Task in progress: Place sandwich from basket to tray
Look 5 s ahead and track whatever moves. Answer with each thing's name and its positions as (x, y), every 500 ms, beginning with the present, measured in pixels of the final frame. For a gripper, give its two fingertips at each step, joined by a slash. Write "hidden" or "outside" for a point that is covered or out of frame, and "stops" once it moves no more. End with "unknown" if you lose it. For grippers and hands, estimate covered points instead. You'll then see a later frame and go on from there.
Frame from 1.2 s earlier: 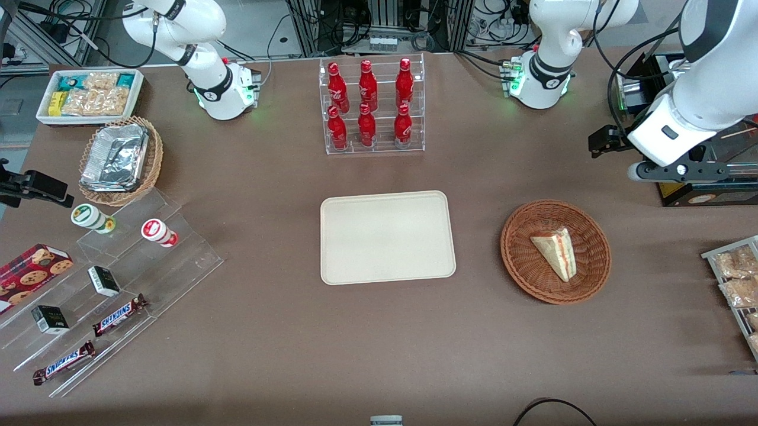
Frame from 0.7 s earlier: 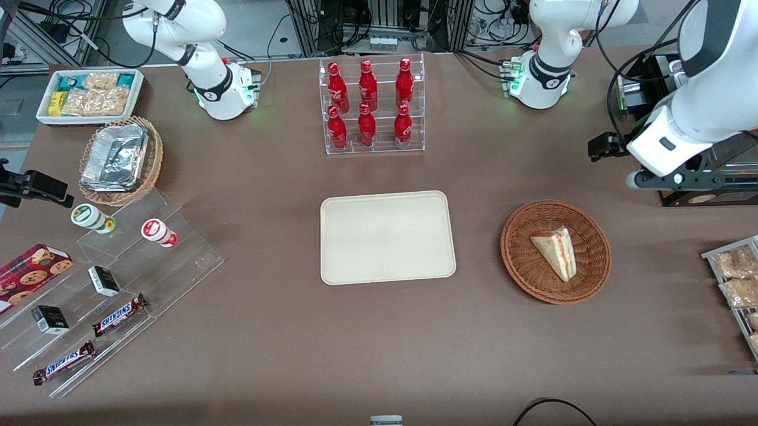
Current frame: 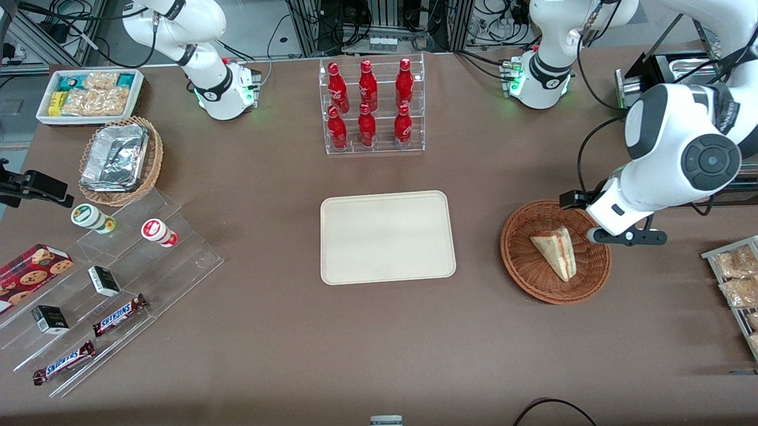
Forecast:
triangular sandwich: (557, 252) (557, 252) (557, 252) (557, 252) (557, 252) (557, 252) (542, 250) (508, 244) (456, 241) (406, 238) (399, 238)
gripper: (567, 206)/(608, 207) (555, 222)/(592, 222) (557, 231)/(590, 224) (554, 248)/(578, 230) (549, 250)/(572, 231) (551, 247)/(562, 237) (558, 240)/(563, 237) (509, 234)/(515, 232) (449, 226)/(455, 225) (402, 222)/(407, 220) (395, 223)/(400, 221)

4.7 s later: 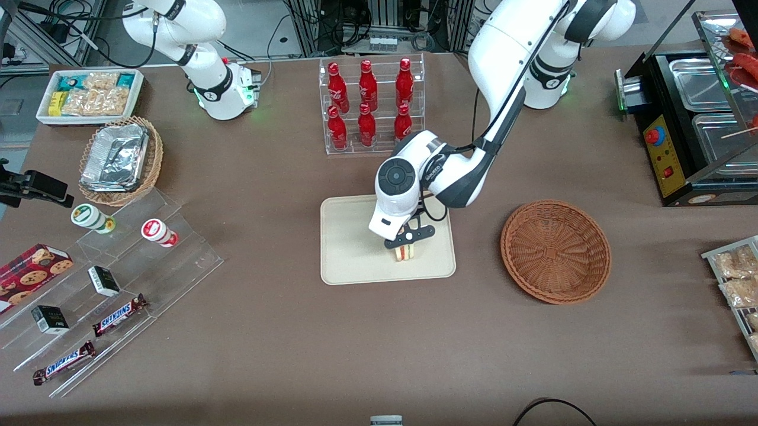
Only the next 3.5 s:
gripper: (398, 223)/(404, 222) (393, 222)/(398, 220) (386, 224)/(397, 220) (368, 229)/(399, 218) (385, 224)/(420, 217) (446, 232)/(484, 226) (511, 231)/(551, 229) (589, 188)/(633, 192)

